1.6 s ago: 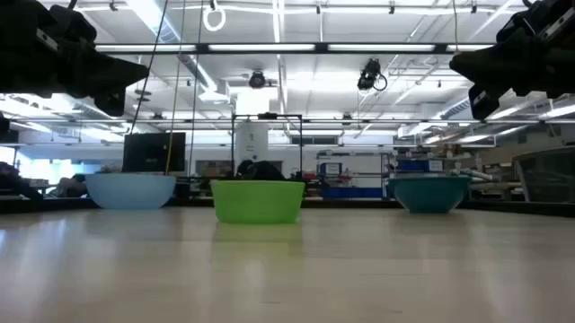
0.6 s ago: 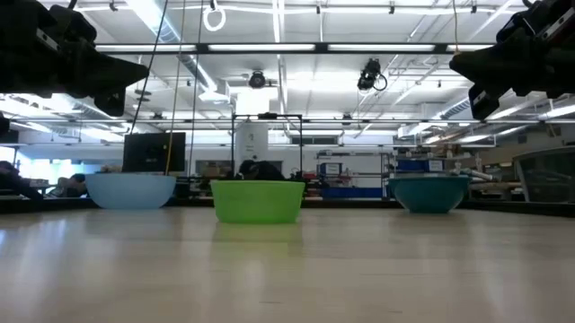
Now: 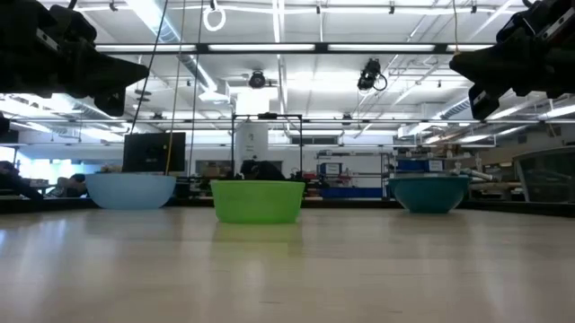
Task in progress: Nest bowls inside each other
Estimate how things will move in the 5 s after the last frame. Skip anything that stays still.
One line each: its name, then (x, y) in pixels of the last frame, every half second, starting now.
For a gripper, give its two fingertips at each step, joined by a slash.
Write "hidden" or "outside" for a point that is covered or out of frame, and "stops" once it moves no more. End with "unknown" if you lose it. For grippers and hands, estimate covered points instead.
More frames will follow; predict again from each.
robot's left gripper: (144, 71)/(144, 71) (145, 55)/(145, 55) (150, 50)/(150, 50) (176, 64)/(176, 64) (165, 100)/(165, 100) (159, 149)/(164, 147) (158, 158)/(172, 153) (170, 134)/(184, 127) (133, 123)/(149, 122) (127, 135)/(139, 134) (132, 170)/(140, 171)
robot's right gripper: (453, 63)/(450, 66) (453, 63)/(450, 66) (449, 26)/(448, 30) (437, 94)/(438, 97) (402, 121)/(402, 122) (353, 110)/(354, 111) (330, 125)/(339, 135) (260, 130)/(270, 140) (198, 148)/(209, 158) (170, 155)/(183, 159) (219, 125)/(231, 130)

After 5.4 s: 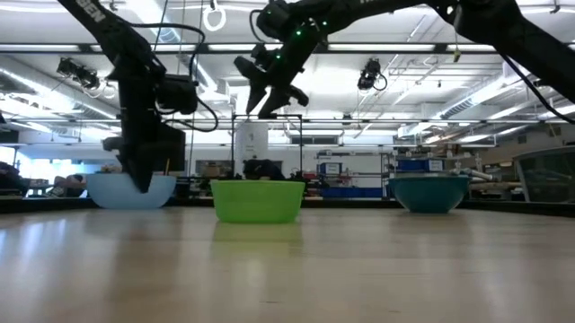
light blue bowl: (130, 191) (191, 153) (216, 142) (223, 127) (218, 109) (214, 92) (192, 76) (136, 71) hidden hidden hidden
robot's left gripper: (142, 192)/(144, 193) (181, 149)/(181, 149) (183, 151)/(183, 151) (189, 138)/(189, 139) (215, 87)/(215, 88) (187, 65)/(200, 58) (183, 81)/(191, 76) (82, 78)/(82, 77) outside outside (92, 79)/(75, 52)
robot's right gripper: (246, 111)/(256, 115) (259, 118)/(269, 124) (247, 102)/(256, 108) (251, 110)/(258, 115) (271, 120)/(271, 120) (263, 108)/(263, 109) (233, 76)/(233, 76) (254, 15)/(261, 26) (321, 17)/(328, 24) (358, 55)/(365, 59) (404, 164)/(413, 165)

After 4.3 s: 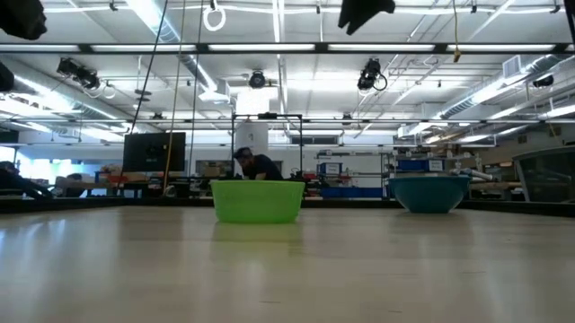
teal bowl: (429, 194) (429, 193) (429, 193) (410, 177) (334, 115) (325, 109) (303, 118) (192, 116) (2, 7) hidden hidden
robot's left gripper: outside (29, 74)/outside (139, 98)/(144, 82) (200, 103)/(218, 88) (279, 93)/(287, 77) (286, 105)/(294, 90) (278, 121)/(279, 120) (199, 95)/(199, 94) outside outside (127, 68)/(108, 28)
robot's right gripper: (339, 29)/(347, 36) (386, 122)/(395, 124) (404, 184)/(413, 184) (402, 186)/(403, 186) (341, 112)/(341, 112) (333, 108)/(332, 108) (323, 93)/(322, 92) (303, 3)/(308, 11) (331, 57)/(336, 63) (406, 94)/(410, 100) outside/(569, 123)

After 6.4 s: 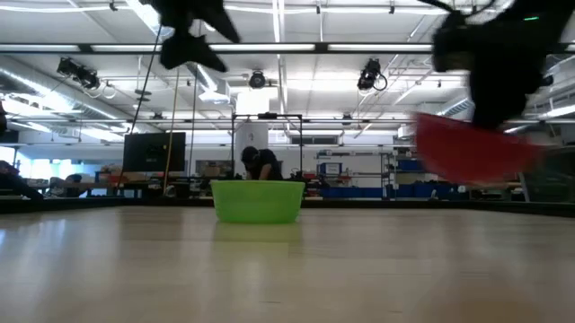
red bowl: (476, 150) (343, 89) (311, 73) hidden hidden hidden hidden hidden hidden hidden hidden
lime green bowl: (258, 201) (258, 201) (258, 201) (258, 201) (258, 201) (260, 199) (263, 197) (266, 194) (256, 149) (258, 137) (221, 114)
robot's left gripper: (226, 69)/(238, 41) (297, 77)/(311, 58) (293, 90)/(300, 84) (212, 102)/(212, 101) (16, 9)/(9, 1) outside outside (64, 112)/(66, 86) (200, 138)/(216, 123) (229, 132)/(245, 117) (215, 134)/(216, 133)
robot's right gripper: (469, 155)/(469, 155) (363, 95)/(364, 95) (328, 72)/(331, 73) (301, 6)/(308, 31) (324, 75)/(336, 93) (339, 122)/(352, 138) (300, 145)/(312, 165) (285, 198)/(301, 211) (274, 148)/(275, 149) (282, 133)/(282, 133) (255, 84)/(260, 91)

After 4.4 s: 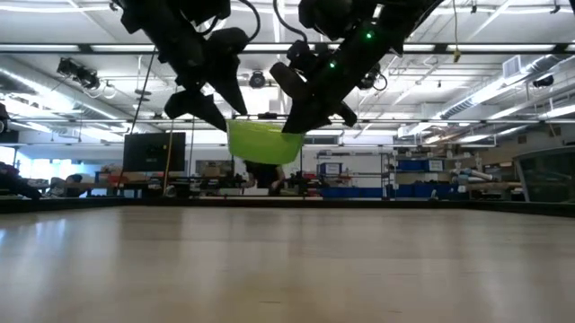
lime green bowl: (265, 142) (228, 119) hidden hidden hidden hidden hidden hidden hidden hidden hidden
robot's left gripper: (229, 130)/(244, 114) (227, 135)/(229, 133) (105, 102)/(105, 102) outside outside outside outside outside outside (93, 46)/(85, 27) outside
robot's right gripper: (284, 138)/(284, 138) (262, 101)/(266, 104) (258, 28)/(264, 46) (292, 69)/(300, 82) (292, 75)/(300, 87) (293, 75)/(301, 88) (296, 78)/(304, 90) (298, 80)/(306, 92) (299, 81)/(307, 94) (289, 53)/(295, 68) outside

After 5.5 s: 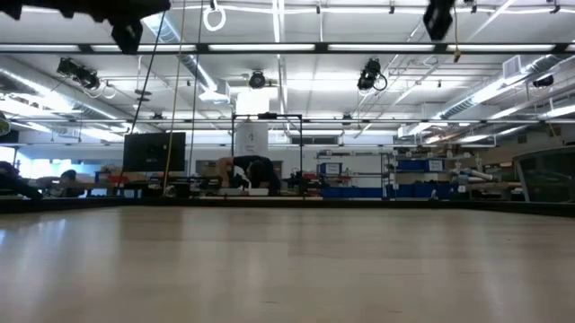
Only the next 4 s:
robot's left gripper: (170, 1)/(170, 1) (146, 37)/(146, 37) (143, 52)/(143, 52) (148, 62)/(148, 62) (147, 68)/(147, 68) (145, 74)/(145, 74) stops
robot's right gripper: outside (436, 11)/(436, 11) (451, 36)/(451, 36) (468, 34)/(468, 34) (465, 44)/(464, 44) stops

